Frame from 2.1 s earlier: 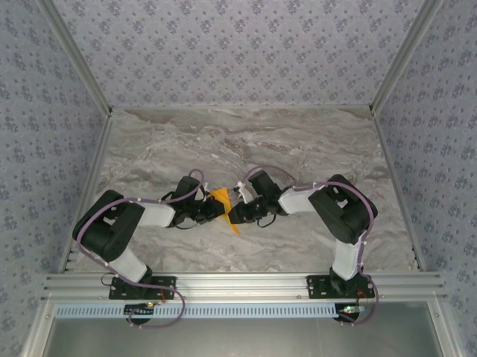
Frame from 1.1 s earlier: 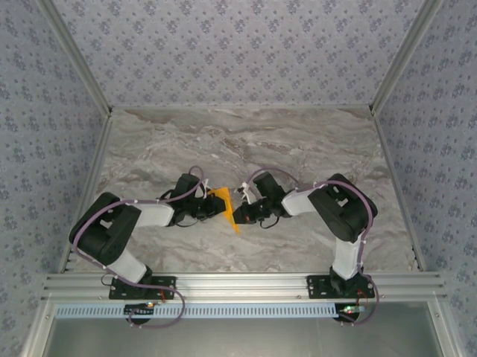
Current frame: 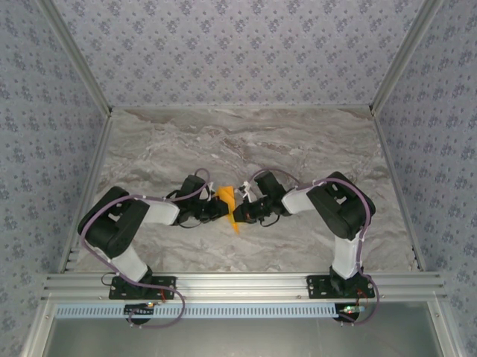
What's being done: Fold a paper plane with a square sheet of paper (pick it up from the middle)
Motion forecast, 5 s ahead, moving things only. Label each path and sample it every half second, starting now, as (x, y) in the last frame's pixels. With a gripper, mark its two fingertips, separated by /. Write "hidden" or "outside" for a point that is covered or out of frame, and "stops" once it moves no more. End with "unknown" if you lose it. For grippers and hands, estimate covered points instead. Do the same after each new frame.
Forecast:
robot's right gripper: (231, 221)/(232, 221) (233, 224)/(234, 224) (234, 224)/(236, 224) (231, 223)/(231, 223) (233, 223)/(233, 223) (234, 224)/(234, 224) (235, 226)/(235, 226) (240, 235)/(240, 235) (233, 227)/(233, 227) (236, 227)/(236, 227) (237, 227)/(237, 227)

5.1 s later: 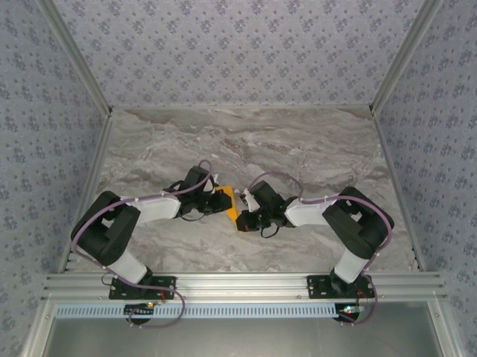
robot's left gripper: (230, 206)/(232, 205) (233, 217)/(235, 217) (234, 216)/(235, 216) (234, 216)/(236, 215) (235, 215)/(236, 215) (232, 212)/(235, 212) (227, 203)/(231, 203) (225, 202)/(229, 202) (210, 187)/(214, 186) (210, 181)/(213, 180) (228, 204)/(230, 204)
robot's right gripper: (237, 227)/(237, 227) (237, 227)/(237, 227) (239, 228)/(239, 228) (247, 235)/(247, 235) (241, 227)/(241, 227) stops

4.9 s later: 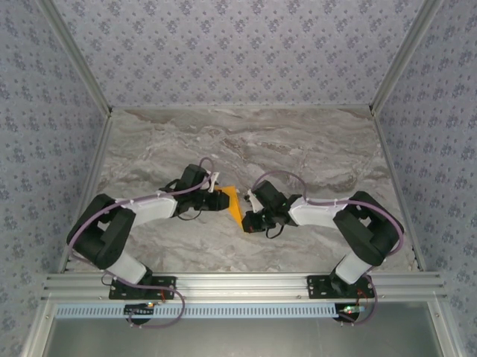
robot's left gripper: (228, 203)/(230, 203) (231, 204)/(232, 204) (230, 205)/(232, 205) (235, 208)/(236, 207) (230, 205)/(231, 205) (215, 192)/(218, 192) (212, 184)/(218, 182) (229, 208)/(232, 208) (233, 206)/(234, 206) (233, 206)/(234, 206) (225, 195)/(237, 194)
robot's right gripper: (244, 229)/(244, 229) (239, 221)/(239, 221) (238, 220)/(238, 220) (238, 220)/(238, 220) (241, 222)/(241, 222) (242, 223)/(242, 223) (237, 223)/(237, 223) (237, 223)/(237, 223) (237, 223)/(237, 223) (241, 233)/(241, 233) (254, 215)/(262, 216)

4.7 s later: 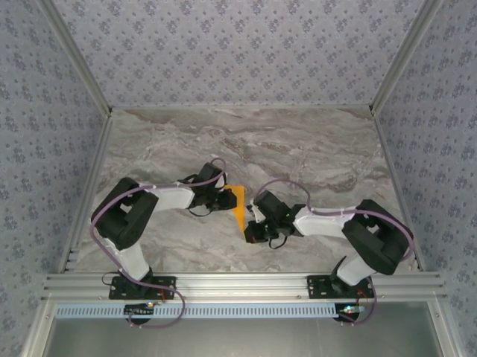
orange folded paper: (237, 203) (236, 203) (236, 203) (235, 202) (234, 199) (236, 205) (230, 209) stops
robot's left gripper: (232, 205)/(235, 204) (225, 189)/(242, 189) (226, 197)/(239, 199) (227, 197)/(228, 197) (231, 183)/(232, 183) (227, 200)/(227, 200) (220, 204)/(221, 204) stops
robot's right gripper: (246, 239)/(246, 239) (261, 205)/(277, 208) (275, 205)/(295, 213) (275, 207)/(296, 214) (276, 202)/(297, 210) (274, 199)/(293, 206) (240, 207)/(250, 207) (231, 210)/(239, 210) (229, 212)/(238, 212) (228, 213)/(240, 213) (225, 216)/(236, 216)

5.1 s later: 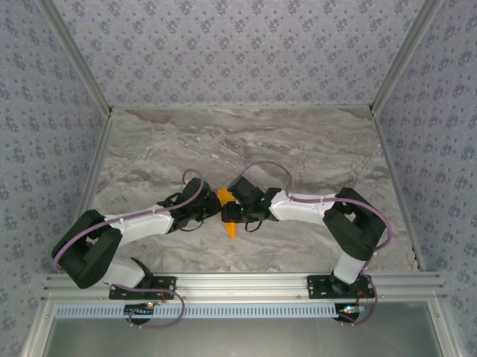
orange folded paper: (229, 209) (228, 210) (228, 210) (228, 210) (230, 209) (241, 208) (249, 207) (252, 206) (252, 206) (253, 205) (256, 184)
robot's left gripper: (219, 205)/(219, 205) (217, 207)/(218, 207) (217, 207)/(218, 207) (217, 207)/(218, 207) (212, 208)/(219, 205) (187, 206)/(209, 195) (185, 209)/(207, 198) stops
robot's right gripper: (225, 217)/(236, 217) (223, 220)/(236, 220) (220, 222)/(233, 222) (226, 221)/(232, 220) (229, 220)/(231, 220) (249, 212)/(250, 212) (250, 215)/(254, 214) (249, 216)/(254, 215) (249, 214)/(255, 214) (253, 214)/(256, 215) (258, 198)/(260, 198)

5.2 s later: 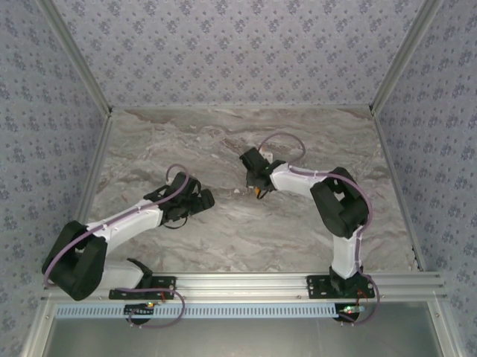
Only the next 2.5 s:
robot's left gripper: (185, 210)/(208, 200) (185, 209)/(208, 200) (170, 187)/(195, 177) (121, 185)/(147, 171) (120, 191)/(146, 183) (136, 176)/(161, 174)
robot's right gripper: (258, 180)/(259, 180) (258, 172)/(260, 172) (253, 163)/(267, 165) (310, 155)/(338, 163) (338, 182)/(364, 192) (321, 175)/(347, 178)

